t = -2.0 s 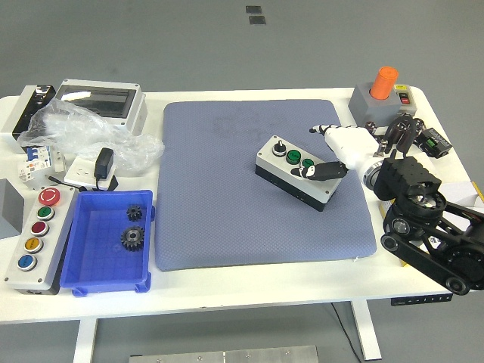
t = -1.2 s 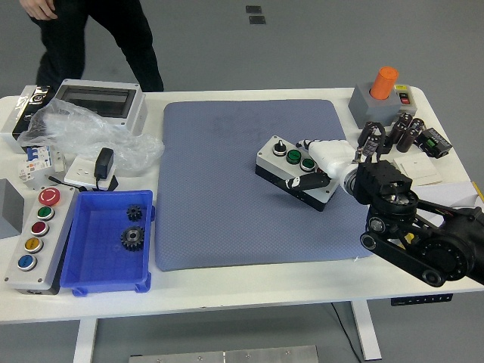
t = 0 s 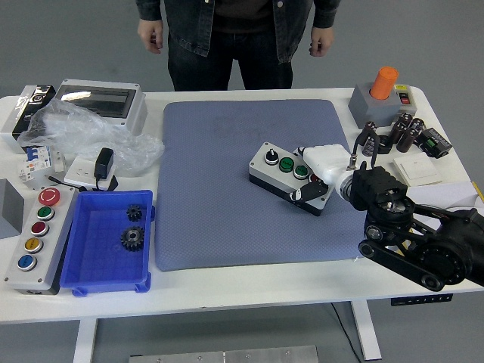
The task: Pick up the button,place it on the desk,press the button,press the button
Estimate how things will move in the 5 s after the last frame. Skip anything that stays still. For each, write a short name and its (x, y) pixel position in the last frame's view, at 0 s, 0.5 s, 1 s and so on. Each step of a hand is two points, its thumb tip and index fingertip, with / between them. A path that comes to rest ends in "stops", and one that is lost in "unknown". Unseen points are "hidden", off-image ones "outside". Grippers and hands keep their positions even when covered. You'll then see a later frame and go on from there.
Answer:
grey four-button control box: (292, 178) (285, 181) (272, 185) (269, 187) (267, 185) (269, 188) (272, 185) (280, 181) (287, 178) (290, 178) (292, 177)
white and black robot hand: (286, 197)/(294, 153) (281, 199)/(287, 156) (273, 204)/(268, 160) (273, 205)/(259, 162) (273, 203)/(256, 161) (283, 199)/(258, 165) (286, 197)/(262, 162) (290, 194)/(271, 157) (294, 192)/(278, 154) (296, 192)/(281, 154) (296, 192)/(283, 154)
human hand on the left: (160, 47)/(158, 53) (181, 61)/(181, 67) (183, 68)/(183, 74) stops
human hand on the right: (312, 51)/(315, 56) (308, 64)/(309, 70) (310, 66)/(315, 70) stops

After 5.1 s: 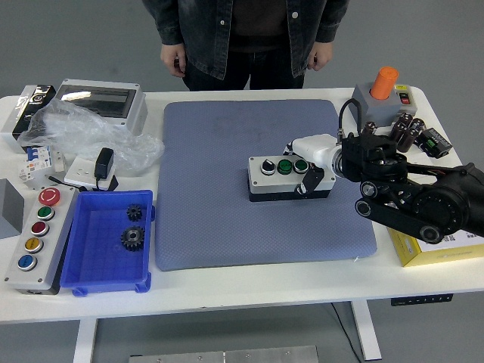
grey four-button control box: (292, 177) (292, 177) (290, 178) (284, 180) (284, 180) (283, 181) (283, 181) (279, 181) stops
white and black robot hand: (296, 192)/(284, 154) (296, 191)/(285, 153) (295, 191)/(284, 154) (276, 190)/(284, 155) (271, 193)/(280, 154) (273, 197)/(278, 156) (281, 198)/(276, 156) (278, 199)/(271, 157) (276, 201)/(266, 159) (278, 201)/(265, 160) (280, 199)/(267, 160)
human hand on the left: (184, 71)/(184, 77) outside (180, 46)/(173, 51) (172, 56)/(166, 65) (178, 70)/(171, 64) (180, 73)/(173, 65) stops

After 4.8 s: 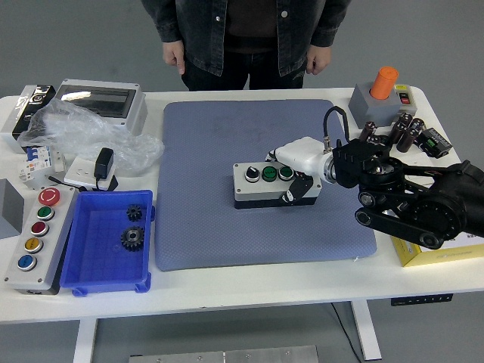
white and black robot hand: (280, 200)/(266, 160) (281, 199)/(268, 160) (281, 199)/(271, 160) (271, 200)/(268, 159) (268, 183)/(265, 141) (264, 149)/(269, 104) (285, 124)/(294, 82) (301, 163)/(299, 119) (306, 183)/(292, 153) (303, 186)/(284, 167) (300, 189)/(285, 169)
human hand on the left: (181, 73)/(175, 67) (181, 73)/(175, 67) (181, 73)/(175, 66) (181, 72)/(175, 65) (174, 41)/(168, 43) outside (164, 39)/(162, 49) (175, 58)/(170, 57) outside (175, 61)/(169, 61) (180, 59)/(174, 60)

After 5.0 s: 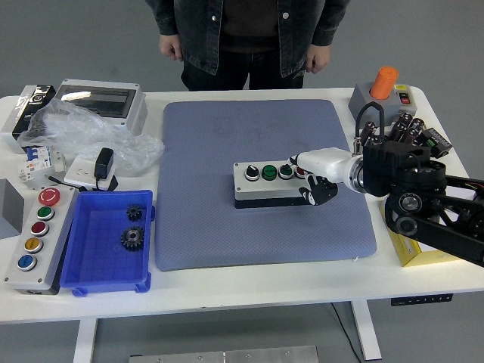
white and black robot hand: (300, 189)/(285, 169) (301, 191)/(286, 169) (298, 189)/(284, 168) (306, 178)/(289, 158) (315, 182)/(299, 166) (315, 185)/(300, 168) (314, 187)/(301, 169) (314, 167)/(299, 149) (317, 146)/(305, 125) (307, 136)/(304, 106) (299, 135)/(303, 103)
human hand on the left: (180, 59)/(174, 60) (180, 63)/(174, 64) (175, 46)/(169, 45) outside outside outside outside outside outside outside outside
human hand on the right: (308, 71)/(314, 73) (308, 73)/(314, 76) (305, 70)/(311, 73) (231, 62)/(237, 69) outside outside outside outside outside outside outside

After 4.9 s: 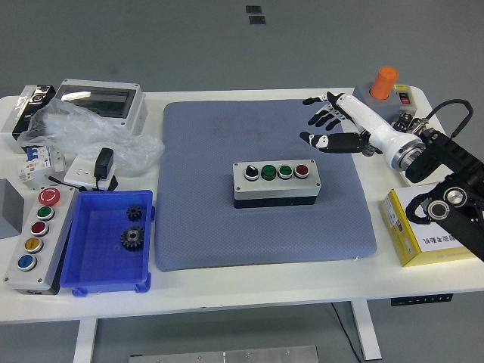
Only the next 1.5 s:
white and black robot hand: (300, 135)/(303, 103) (294, 136)/(299, 101) (308, 110)/(318, 73) (338, 87)/(346, 54)

